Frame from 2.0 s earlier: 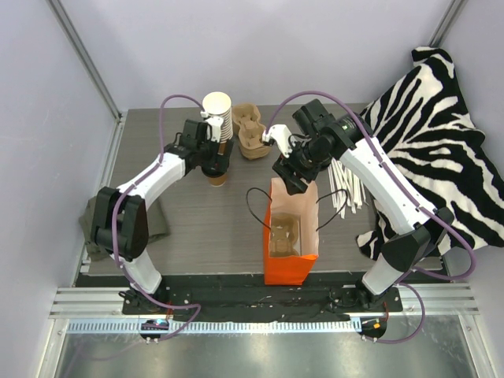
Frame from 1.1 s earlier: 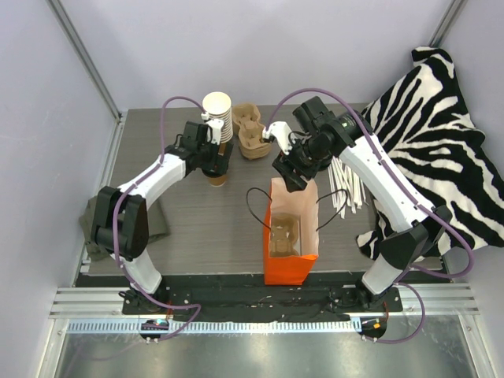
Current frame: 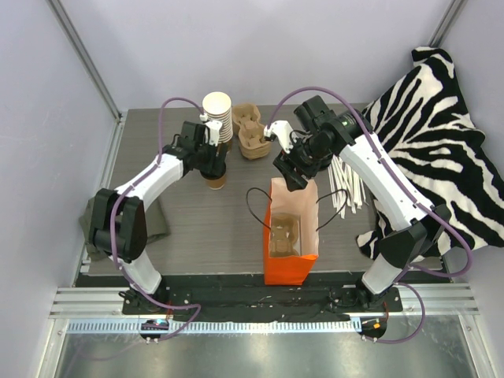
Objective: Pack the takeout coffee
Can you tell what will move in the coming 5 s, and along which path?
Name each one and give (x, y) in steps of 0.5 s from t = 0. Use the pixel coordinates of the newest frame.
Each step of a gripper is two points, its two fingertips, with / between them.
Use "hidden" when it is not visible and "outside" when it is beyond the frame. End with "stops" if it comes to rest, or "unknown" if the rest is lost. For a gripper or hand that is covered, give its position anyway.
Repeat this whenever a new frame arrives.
orange paper bag: (291, 232) (291, 232) (291, 232) (291, 232) (291, 232) (291, 232) (287, 223) (281, 220) (267, 210) (267, 217) (270, 224)
brown coffee cup with black lid: (214, 176) (213, 180) (213, 180) (213, 180) (213, 180) (212, 183) (228, 150) (261, 159) hidden hidden hidden
brown pulp cup carrier: (284, 236) (284, 236) (284, 236) (284, 236) (284, 236) (284, 236) (283, 229) (277, 225) (262, 220) hidden hidden
robot's left gripper: (205, 162)/(222, 168) (203, 169)/(220, 176) (203, 168)/(220, 176) (204, 167)/(220, 175) (203, 167)/(220, 175) (203, 169)/(220, 178) (210, 129)/(227, 146) (259, 155)/(267, 183) (266, 184)/(270, 211) (264, 197)/(268, 222) (265, 206)/(265, 230)
robot's right gripper: (290, 189)/(299, 174) (290, 189)/(299, 174) (290, 188)/(300, 174) (290, 188)/(299, 174) (290, 188)/(299, 174) (290, 187)/(299, 174) (294, 179)/(295, 178) (293, 176)/(294, 176) (296, 175)/(296, 175) (299, 190)/(300, 189) (290, 183)/(305, 165)

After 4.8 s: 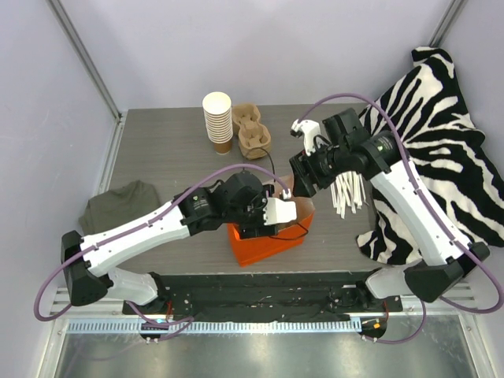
orange paper bag: (269, 223) (270, 224) (270, 220) (265, 215) (256, 220) (256, 225) (253, 226) (251, 227) (251, 225) (254, 213) (257, 199)
brown pulp cup carrier: hidden hidden hidden (264, 218) (257, 220) hidden hidden (249, 220) (249, 218) (252, 213) hidden
robot's left gripper: (263, 204)/(265, 228) (265, 207)/(265, 231) (266, 207)/(265, 232) (261, 204)/(262, 228) (261, 205)/(263, 229) (267, 213)/(268, 237) (272, 213)/(273, 236) (271, 212)/(272, 235) (271, 212)/(271, 234) (274, 204)/(275, 226) (277, 197)/(278, 218)
robot's right gripper: (295, 193)/(308, 182) (286, 188)/(297, 168) (280, 184)/(280, 184) (281, 192)/(281, 192) (276, 195)/(276, 195) (277, 200)/(277, 200) (273, 200)/(274, 200) (270, 203)/(271, 203) (271, 200)/(271, 200) (274, 191)/(274, 191) (277, 177)/(277, 177)

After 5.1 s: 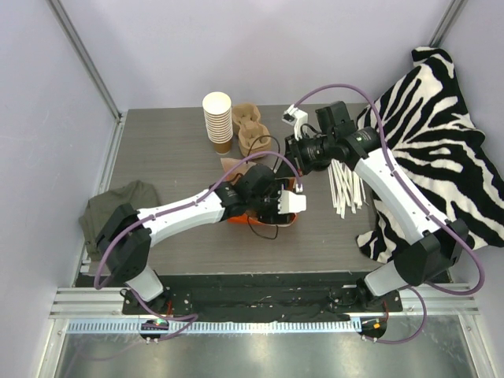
robot's left gripper: (278, 195)/(278, 216) (280, 193)/(280, 214) (279, 191)/(280, 213) (277, 190)/(278, 218) (276, 190)/(277, 218) (275, 191)/(275, 219) (274, 192)/(275, 220) (271, 192)/(272, 220) (270, 192)/(271, 220) (269, 191)/(270, 219) (267, 190)/(268, 218)
robot's right gripper: (277, 175)/(277, 175) (279, 171)/(279, 171) (279, 170)/(279, 170) (279, 171)/(279, 171) (279, 171)/(279, 170) (279, 170)/(279, 170) (278, 170)/(278, 169) (276, 168)/(276, 168) stops

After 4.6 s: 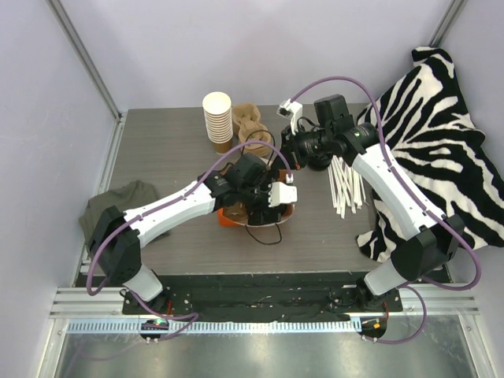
robot's left gripper: (269, 190)/(269, 219) (267, 189)/(268, 218) (267, 190)/(268, 219) (266, 190)/(267, 218) (265, 191)/(266, 217) (263, 193)/(263, 219) (261, 193)/(260, 219) (262, 192)/(260, 218) (263, 189)/(261, 215) (262, 186)/(260, 211) (262, 179)/(261, 205)
robot's right gripper: (274, 166)/(275, 166) (273, 165)/(274, 165) (272, 164)/(272, 164) (270, 159)/(270, 159) (269, 160)/(269, 160) (268, 163)/(268, 163) (267, 165)/(269, 163) (268, 164)/(272, 160) (268, 161)/(274, 156) (266, 163)/(275, 155) (267, 159)/(276, 151)

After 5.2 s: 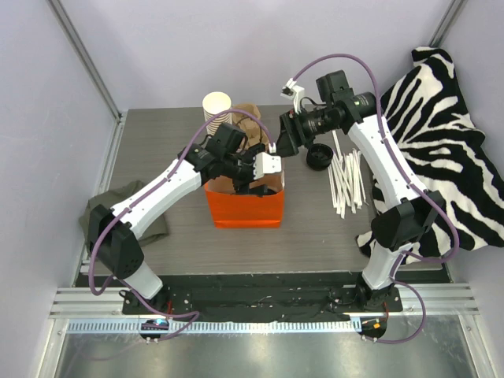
white wrapped straw: (336, 142) (336, 142) (336, 142) (336, 142) (336, 142) (336, 142) (336, 142) (336, 142) (337, 141) (338, 130) (339, 74)
robot's left gripper: (260, 170)/(261, 196) (260, 164)/(261, 191) (259, 153)/(262, 181) (253, 129)/(260, 160) (220, 77)/(243, 104) (172, 108)/(196, 109) (172, 123)/(197, 125) (171, 126)/(196, 130) stops
robot's right gripper: (272, 157)/(281, 149) (277, 144)/(287, 135) (278, 145)/(288, 136) (280, 138)/(292, 129) (301, 120)/(316, 116) (334, 117)/(347, 116) (336, 133)/(346, 132) (335, 137)/(344, 137) (333, 140)/(341, 140) (337, 136)/(337, 136) (341, 74)/(341, 74)

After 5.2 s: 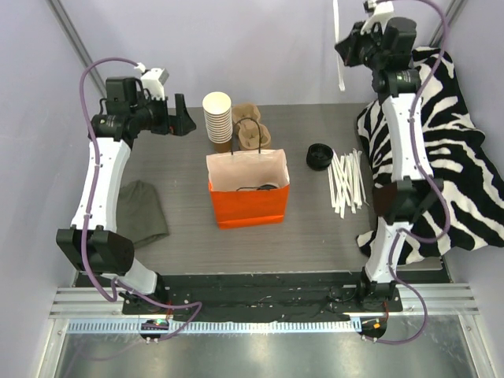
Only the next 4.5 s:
white wrapped straw: (338, 43) (265, 67) (235, 82) (229, 97) (226, 136) (228, 161) hidden hidden hidden hidden
robot's left gripper: (171, 122)/(196, 125) (183, 34)/(198, 40) (216, 42)/(223, 46) (219, 52)/(219, 52) (226, 103)/(226, 103) (245, 150)/(245, 151) (251, 176)/(251, 177) (249, 165)/(255, 182) (223, 115)/(242, 137) (148, 113)/(173, 110)
robot's right gripper: (336, 47)/(336, 47) (263, 69)/(263, 69) (237, 85)/(237, 85) (229, 96)/(247, 74) (265, 96)/(296, 72) (294, 91)/(327, 79) (298, 99)/(331, 89) (298, 99)/(331, 89) (292, 97)/(324, 89) (301, 102)/(328, 104)

